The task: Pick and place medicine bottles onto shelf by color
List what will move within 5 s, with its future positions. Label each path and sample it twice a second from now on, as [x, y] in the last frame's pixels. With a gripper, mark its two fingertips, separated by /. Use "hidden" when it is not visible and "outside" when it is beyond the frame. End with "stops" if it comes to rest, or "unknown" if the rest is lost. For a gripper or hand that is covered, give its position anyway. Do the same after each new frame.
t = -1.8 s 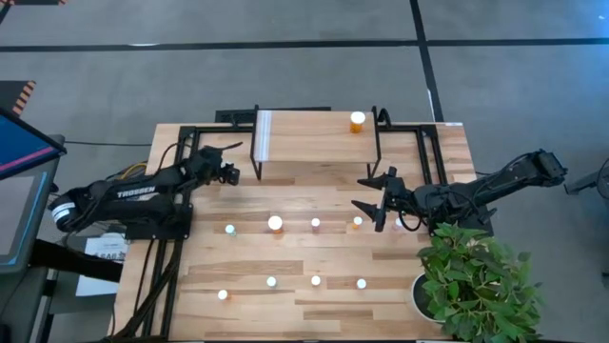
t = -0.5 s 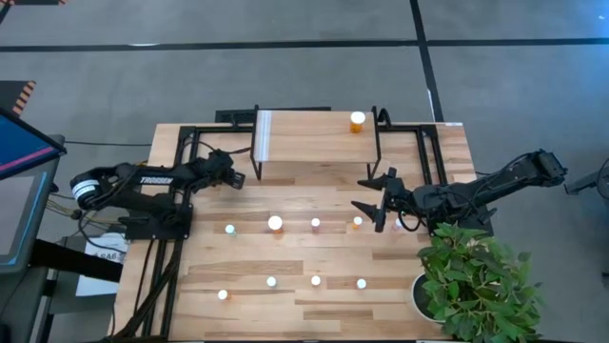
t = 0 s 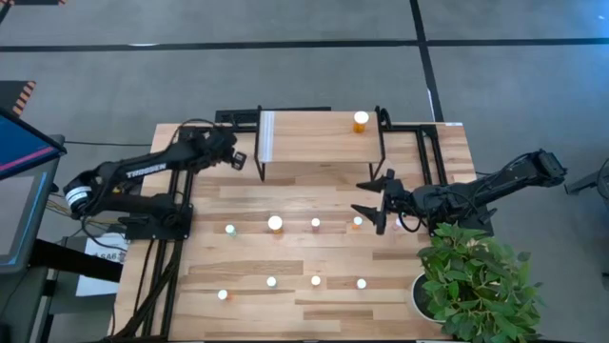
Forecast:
small green medicine bottle: hidden [236, 123] [261, 121] [283, 119] [279, 113] [278, 112] [278, 115] hidden hidden hidden hidden
robot's left gripper: [225, 145]/[229, 147] [242, 124]/[246, 126] [276, 118]/[279, 120] [285, 123]/[288, 126] [276, 117]/[280, 120] [276, 115]/[279, 118] [277, 122]/[281, 125] [276, 122]/[282, 126] [276, 119]/[284, 125] [274, 110]/[282, 116] [269, 102]/[277, 109]

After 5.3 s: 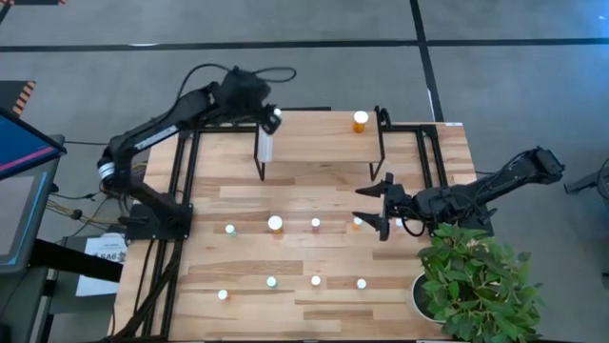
small pink medicine bottle: [315, 226] [315, 226] [315, 226] [315, 226] [315, 226] [315, 226] [315, 226] [315, 226] [315, 225] [318, 212] [337, 171]
robot's left gripper: [268, 102]/[275, 110] [280, 182]/[283, 190] [275, 201]/[277, 209] stops
robot's right gripper: [353, 214]/[356, 192] [354, 218]/[356, 197] [341, 218]/[345, 199] [323, 209]/[331, 194] [309, 221]/[313, 201] [311, 227]/[315, 208] [315, 229]/[318, 211] [312, 231]/[315, 215] [312, 230]/[315, 216] [312, 221]/[313, 215] [330, 174]/[333, 167]

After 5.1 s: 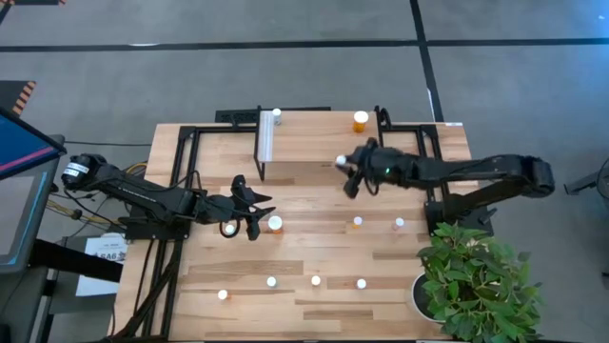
small pink medicine bottle: [341, 163] [356, 143] stops
robot's right gripper: [335, 164]/[338, 158] [352, 138]/[358, 134] [355, 139]/[362, 133] [354, 141]/[364, 133] [354, 141]/[364, 133] [354, 141]/[364, 133] [354, 142]/[365, 132] [353, 142]/[365, 132] [352, 144]/[367, 130] [355, 144]/[370, 129] [358, 142]/[373, 127]

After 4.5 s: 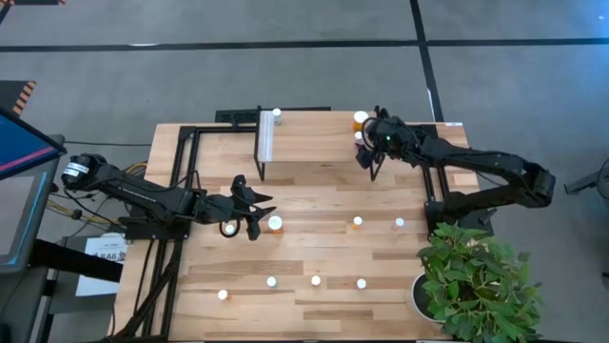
robot's left gripper: [273, 198]/[276, 207] [273, 199]/[276, 207] [272, 201]/[275, 209] [265, 202]/[266, 211] [240, 185]/[241, 194] [239, 193]/[240, 202] [233, 196]/[234, 205] stops
robot's right gripper: [355, 144]/[370, 129] [358, 142]/[373, 127] [363, 156]/[374, 138] [361, 194]/[366, 172] [359, 201]/[363, 179] [352, 202]/[357, 180] [352, 207]/[356, 184] [352, 207]/[356, 183] [352, 206]/[356, 183] [350, 204]/[355, 182] [339, 200]/[346, 178]

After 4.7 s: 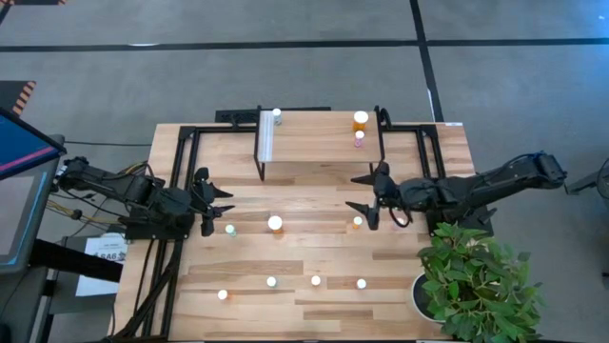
robot's left gripper: [233, 196]/[234, 205] [233, 196]/[234, 205] [233, 196]/[234, 205] [233, 196]/[234, 205] [234, 195]/[236, 204] [235, 194]/[236, 204] [249, 187]/[251, 195] [267, 198]/[270, 206] [272, 210]/[275, 218] [275, 212]/[277, 222] [272, 211]/[277, 227]
robot's right gripper: [345, 201]/[351, 179] [340, 200]/[347, 179] [355, 195]/[362, 174] [360, 200]/[367, 181] [349, 204]/[357, 184] [350, 205]/[359, 186] [349, 204]/[358, 186] [345, 210]/[352, 189] [343, 219]/[346, 195] stops

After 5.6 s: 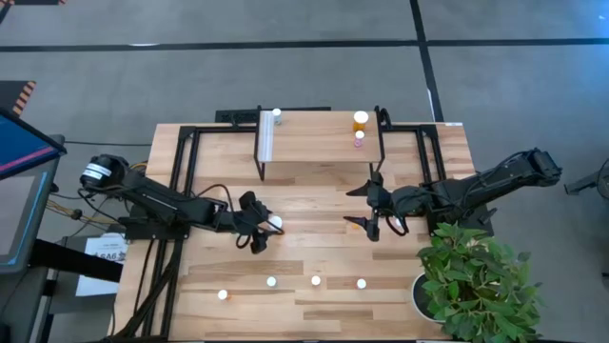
large orange medicine bottle: [276, 225] [276, 225] [282, 222] [286, 207] [277, 164] [274, 138] [276, 133] stops
robot's left gripper: [272, 214]/[277, 231] [272, 213]/[277, 230] [276, 216]/[279, 225] [286, 202]/[289, 213] [268, 144]/[274, 154] [268, 130]/[274, 138] [273, 129]/[278, 136] [271, 126]/[279, 135] [271, 119]/[279, 132] [251, 152]/[256, 164] [249, 206]/[250, 217]

